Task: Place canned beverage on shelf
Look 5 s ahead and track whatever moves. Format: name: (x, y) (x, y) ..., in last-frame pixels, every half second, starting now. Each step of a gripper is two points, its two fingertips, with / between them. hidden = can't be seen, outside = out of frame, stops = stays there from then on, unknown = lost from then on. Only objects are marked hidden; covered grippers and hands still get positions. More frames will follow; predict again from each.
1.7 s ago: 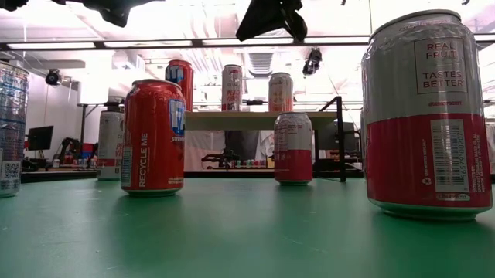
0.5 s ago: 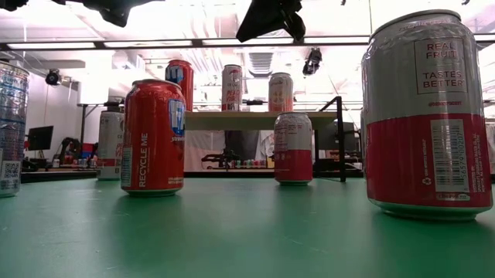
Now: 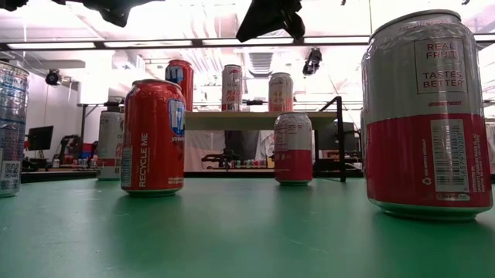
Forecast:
robot's left gripper: outside outside (122, 5)/outside (42, 24)/(41, 19) (0, 24)/outside outside outside outside outside (12, 46)/outside (16, 66)/outside
robot's right gripper: (240, 38)/(240, 38) (226, 22)/(226, 22) (228, 23)/(228, 23) (232, 28)/(232, 28) stops

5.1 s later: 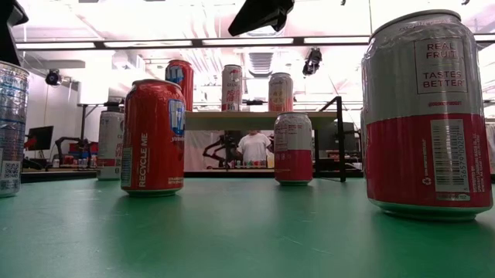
silver and blue Red Bull can: (3, 129) (10, 130) (14, 130) (12, 130) (13, 130) (16, 130) (16, 130) (22, 119) (49, 68) (77, 17) (104, 13)
robot's left gripper: (16, 67)/outside (32, 79)/(13, 68) (33, 86)/(20, 77) (21, 80)/(6, 66) (13, 67)/outside (31, 64)/(19, 48) (33, 81)/(23, 77) (31, 94)/(25, 96) (30, 80)/(25, 80) outside outside
robot's right gripper: (232, 31)/(232, 31) (232, 31)/(232, 31) (232, 31)/(232, 31) (232, 31)/(232, 31) (232, 31)/(232, 31) (232, 31)/(232, 32) (232, 31)/(232, 32) (232, 31)/(232, 32) (232, 31)/(232, 32) (228, 26)/(228, 27) (216, 1)/(216, 2)

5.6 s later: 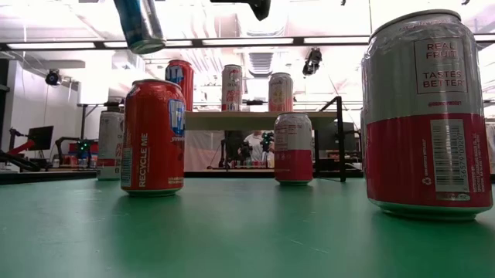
silver and blue Red Bull can: (138, 8) (142, 7) (155, 5) (162, 2) (162, 4) (171, 17) (202, 27) (230, 48) (254, 77) (257, 81) (258, 82)
robot's right gripper: outside outside/(183, 2) outside outside outside outside/(175, 13) (202, 26)/(210, 36) (227, 52)/(238, 60) (247, 79)/(259, 84) (250, 87)/(263, 91) (249, 89)/(264, 94)

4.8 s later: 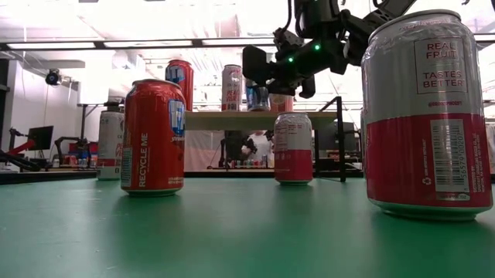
robot's right gripper: (249, 88)/(262, 93) (249, 89)/(265, 94) (248, 92)/(267, 97) (252, 74)/(271, 80) (263, 33)/(280, 44) (251, 13)/(259, 21) (247, 13)/(250, 15) (252, 18)/(253, 19) (270, 39)/(271, 39) (258, 38)/(259, 38) (255, 48)/(255, 49)

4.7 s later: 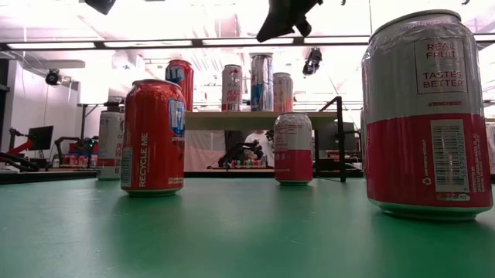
silver and blue Red Bull can: (261, 82) (261, 82) (261, 82) (261, 82) (256, 83) (249, 84) (247, 84) stops
robot's right gripper: (256, 43)/(257, 43) (255, 52)/(256, 52) (260, 57)/(261, 57) (269, 57)/(270, 57) (273, 74)/(274, 75) (262, 80)/(262, 80) (259, 64)/(259, 64) (238, 64)/(239, 64) (239, 61)/(239, 62) (239, 56)/(240, 56) (241, 46)/(242, 47)

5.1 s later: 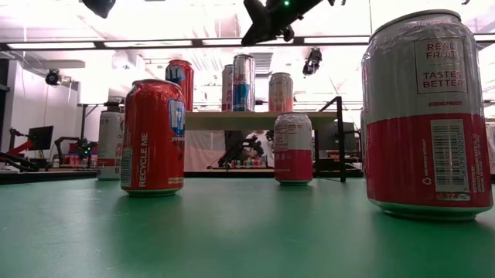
robot's left gripper: outside outside outside outside (113, 2)/(113, 2) (112, 7)/(112, 7) (115, 14)/(115, 14) stops
robot's right gripper: (242, 44)/(243, 45) (243, 30)/(243, 30) (242, 29)/(243, 29) (240, 24)/(241, 25) (233, 1)/(234, 2) (242, 25)/(242, 26) (247, 39)/(248, 39) (240, 60)/(241, 60) (247, 60)/(247, 60) (238, 41)/(239, 41) (240, 66)/(241, 67)

